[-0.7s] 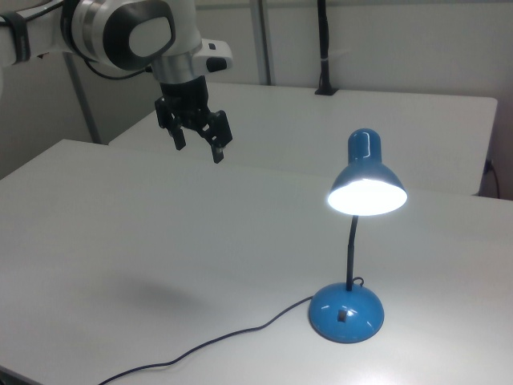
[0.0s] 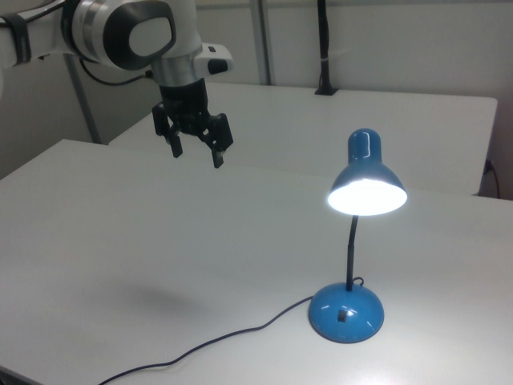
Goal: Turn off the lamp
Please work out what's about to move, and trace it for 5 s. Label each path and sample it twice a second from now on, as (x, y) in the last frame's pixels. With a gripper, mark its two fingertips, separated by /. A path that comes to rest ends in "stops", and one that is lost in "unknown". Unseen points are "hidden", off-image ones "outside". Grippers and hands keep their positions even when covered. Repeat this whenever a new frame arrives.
gripper: (218, 166)/(181, 157) (225, 216)/(182, 213) (252, 278)/(250, 277) (290, 309)/(289, 308) (317, 322)/(317, 322) (335, 310)/(334, 310) (342, 316)/(342, 316) (344, 325)/(344, 325) (338, 341)/(337, 340) (290, 313)/(289, 313) (240, 208)/(240, 208)

